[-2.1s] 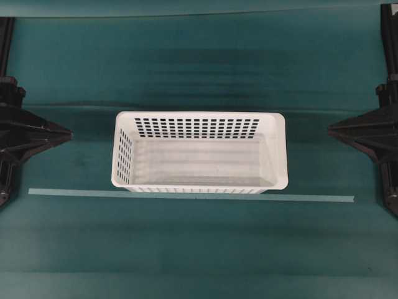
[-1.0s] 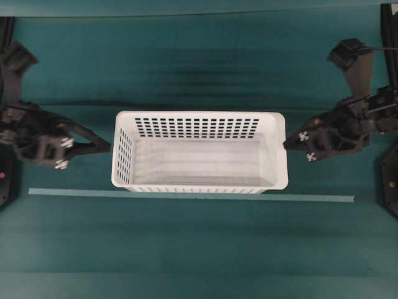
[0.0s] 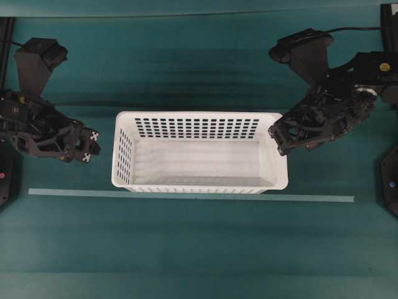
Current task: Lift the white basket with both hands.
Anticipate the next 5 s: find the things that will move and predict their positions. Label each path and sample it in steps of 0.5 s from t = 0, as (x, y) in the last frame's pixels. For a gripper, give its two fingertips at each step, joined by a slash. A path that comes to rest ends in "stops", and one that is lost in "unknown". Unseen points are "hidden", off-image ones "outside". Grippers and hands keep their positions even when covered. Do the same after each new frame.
white plastic basket: (200, 152) (200, 152) (200, 152) (200, 152) (200, 152) (200, 152) (199, 149) (204, 135) (211, 112) (212, 90) (214, 79)
robot's left gripper: (103, 149)/(105, 149) (90, 145)/(126, 150) (105, 154)/(139, 160) (118, 162)/(151, 165) (119, 163)/(152, 166) (139, 163)/(148, 164) (139, 163)/(148, 164) (137, 150)/(146, 151) (138, 127)/(148, 127) (128, 104)/(139, 103) (125, 96)/(135, 94)
robot's right gripper: (293, 142)/(301, 138) (263, 143)/(304, 134) (251, 153)/(289, 150) (248, 157)/(285, 158) (247, 158)/(282, 159) (256, 157)/(263, 158) (255, 157)/(263, 157) (260, 144)/(268, 145) (281, 122)/(291, 123) (281, 99)/(291, 100) (293, 92)/(302, 94)

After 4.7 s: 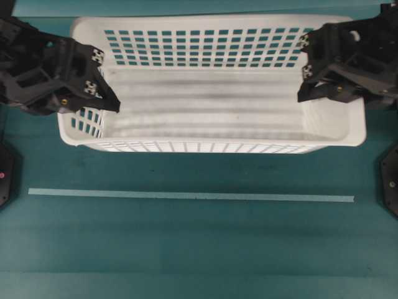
white plastic basket: (212, 84) (215, 77) (214, 88) (207, 111) (196, 141) (193, 151) (197, 155) stops
robot's left gripper: (125, 100)/(135, 98) (122, 93)/(132, 91) (123, 95)/(133, 93) (124, 134)/(135, 135) (126, 152)/(136, 154) (132, 159)/(141, 160) (137, 161)/(146, 163) (139, 163)/(148, 164) (140, 162)/(148, 164) (140, 161)/(148, 163) (132, 160)/(162, 164)
robot's right gripper: (285, 96)/(295, 98) (294, 88)/(303, 90) (293, 88)/(303, 90) (265, 127)/(273, 128) (254, 151)/(261, 151) (249, 161)/(256, 160) (254, 164)/(261, 163) (252, 164)/(260, 163) (253, 165)/(260, 165) (255, 165)/(262, 165) (250, 162)/(259, 161)

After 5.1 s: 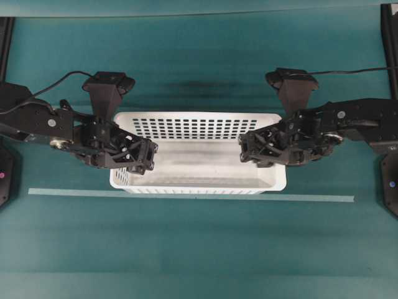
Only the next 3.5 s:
robot's left gripper: (134, 159)/(164, 164) (133, 159)/(164, 164) (122, 154)/(156, 159) (90, 137)/(117, 141) (63, 105)/(63, 134) (58, 105)/(45, 156) (56, 104)/(42, 155) (59, 108)/(46, 158)
robot's right gripper: (245, 160)/(262, 159) (239, 159)/(274, 154) (247, 147)/(284, 143) (260, 127)/(289, 118) (301, 126)/(303, 88) (366, 139)/(356, 86) (369, 141)/(359, 88) (369, 141)/(359, 88)

